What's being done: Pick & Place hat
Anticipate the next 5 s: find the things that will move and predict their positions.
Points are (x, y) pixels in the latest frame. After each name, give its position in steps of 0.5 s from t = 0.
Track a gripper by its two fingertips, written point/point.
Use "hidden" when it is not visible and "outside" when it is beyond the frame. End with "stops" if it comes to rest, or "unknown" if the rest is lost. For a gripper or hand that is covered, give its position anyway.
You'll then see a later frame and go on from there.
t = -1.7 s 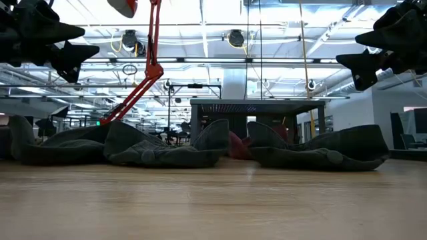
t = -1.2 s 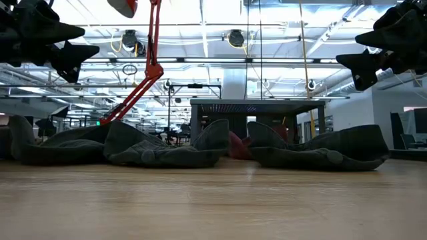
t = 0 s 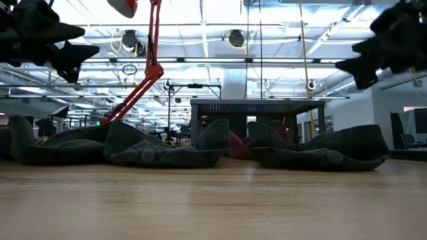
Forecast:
robot's right gripper: (349, 28)/(334, 48) (341, 19)/(334, 35) outside/(364, 7) outside outside outside outside outside outside outside outside

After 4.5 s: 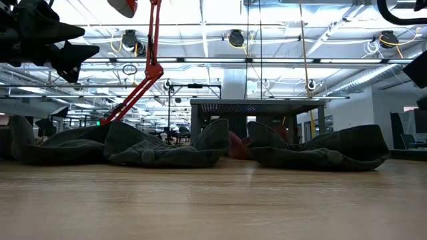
dark red baseball cap: hidden hidden hidden hidden (316, 3) (300, 4) (273, 8) (258, 9) (260, 6) (261, 4) hidden
robot's left gripper: (100, 50)/(86, 34) (100, 50)/(86, 34) (100, 50)/(86, 34) (100, 50)/(86, 34) (100, 50)/(86, 34) (100, 50)/(86, 34) (100, 50)/(86, 35) (100, 50)/(86, 34) (97, 15)/outside outside outside

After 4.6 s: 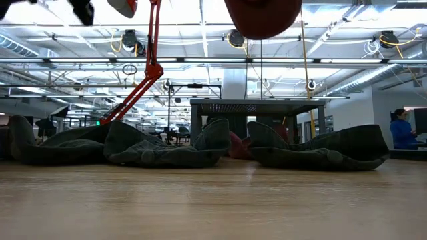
dark red baseball cap: (262, 4) hidden hidden hidden hidden hidden hidden (190, 1) (174, 1) (163, 2) (164, 3)

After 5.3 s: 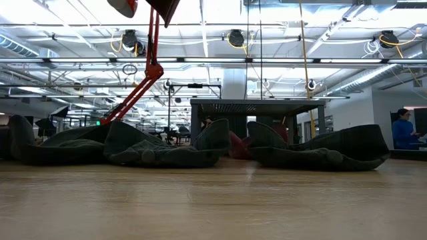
dark red baseball cap: (164, 3) (203, 9) (259, 15) (245, 21) (265, 23) (268, 31) (260, 43) (257, 48) (269, 37) (290, 47) (309, 64)
robot's right gripper: outside outside outside outside outside (264, 2)/(264, 2) (260, 15)/(260, 15) (260, 17)/(260, 17) (271, 4)/(271, 4) (281, 18)/(281, 18) (316, 44)/(316, 44)

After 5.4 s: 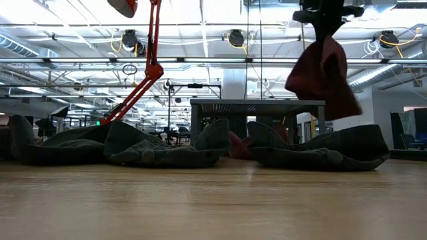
dark red baseball cap: (322, 79) (294, 75) (270, 81) (268, 83) (267, 85) (267, 85) (268, 83) stops
robot's right gripper: (319, 47)/(319, 47) (284, 49)/(284, 49) (262, 64)/(262, 64) (253, 68)/(259, 71) (263, 52)/(276, 58) (298, 85)/(310, 88) (295, 94)/(304, 101) (291, 94)/(300, 104) (295, 87)/(304, 95) (293, 90)/(301, 101) (292, 89)/(299, 100)

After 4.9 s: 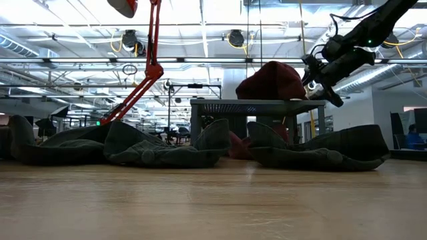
dark red baseball cap: (272, 83) (268, 87) (268, 93) (272, 93) stops
robot's right gripper: (292, 91)/(300, 102) (294, 92)/(296, 96) (302, 83)/(303, 83) (309, 86)/(309, 86) (315, 92)/(317, 94) (314, 81)/(322, 89) (302, 42)/(305, 53) outside outside outside outside

